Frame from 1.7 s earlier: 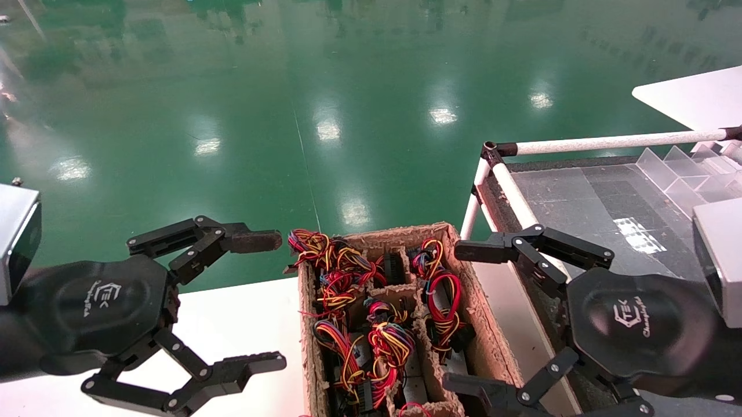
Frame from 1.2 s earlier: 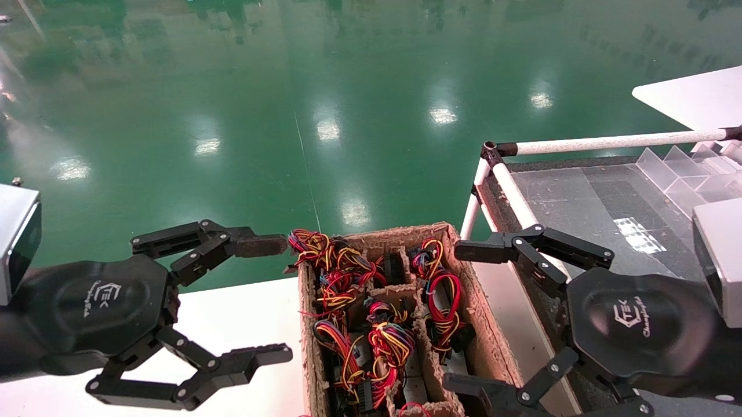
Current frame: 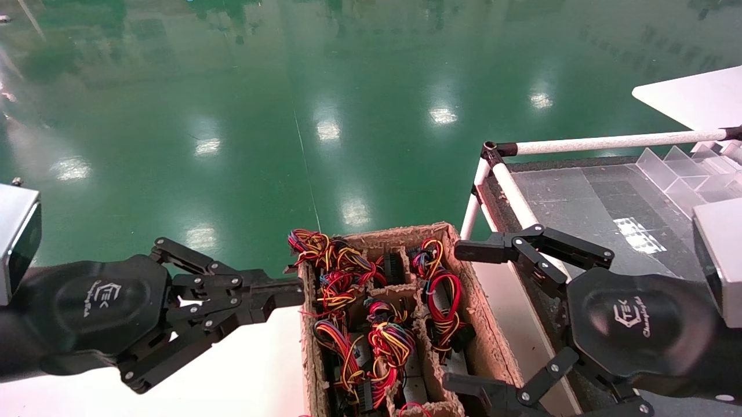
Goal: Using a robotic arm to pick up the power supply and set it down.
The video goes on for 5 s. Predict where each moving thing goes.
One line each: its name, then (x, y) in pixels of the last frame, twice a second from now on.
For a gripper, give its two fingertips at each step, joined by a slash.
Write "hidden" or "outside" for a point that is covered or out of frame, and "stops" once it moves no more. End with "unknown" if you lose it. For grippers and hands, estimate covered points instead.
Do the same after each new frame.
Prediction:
grey power supply with cable bundle: (446, 337) (446, 337) (446, 337) (446, 337) (446, 337) (446, 337) (446, 337) (446, 337) (446, 329) (452, 289) (461, 232)
robot's left gripper: (254, 284)/(255, 270) (254, 280)/(255, 274) (252, 290)/(254, 264) (242, 313)/(247, 246) (229, 330)/(238, 235) stops
robot's right gripper: (436, 354)/(446, 260) (438, 349)/(449, 257) (453, 307)/(469, 245) (460, 310)/(476, 264) (456, 322)/(468, 277) (448, 318)/(457, 279) (442, 304)/(448, 280) (439, 292)/(441, 285) (437, 278)/(438, 275) (443, 218)/(444, 215) (468, 135)/(469, 132)

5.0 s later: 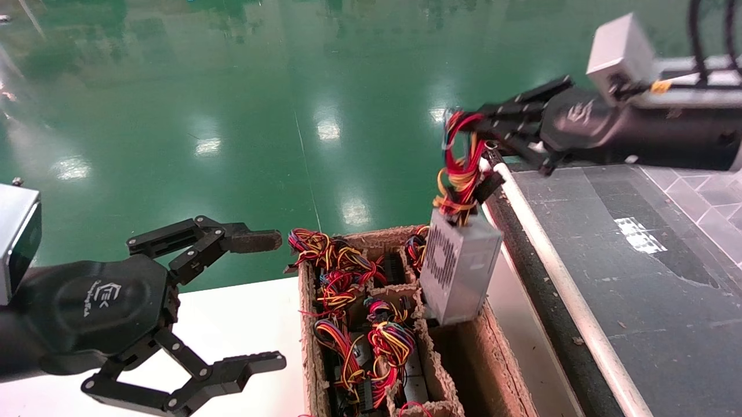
grey power supply with cable bundle: (461, 232) (538, 198) (615, 164) (659, 139) (588, 148) (562, 151) (551, 149) (540, 148) stops
robot's right gripper: (468, 135)/(469, 132) (550, 62)/(552, 59) (683, 41)/(686, 37) (698, 65)/(702, 62) (631, 75)/(633, 72) (590, 80)/(592, 77) (561, 81)/(563, 78) (554, 83)/(556, 81) (552, 89)/(557, 84) (552, 83)/(567, 65) (528, 82)/(560, 50)

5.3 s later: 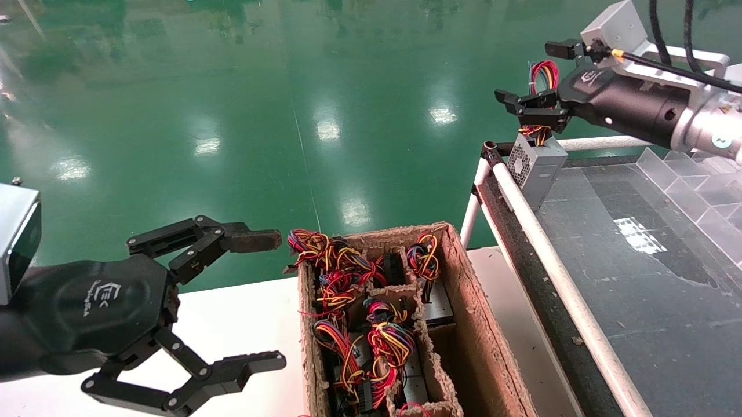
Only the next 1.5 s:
robot's right gripper: (509, 95)/(545, 60) (482, 126)/(517, 88) (454, 199)/(481, 147) (435, 351)/(446, 257)

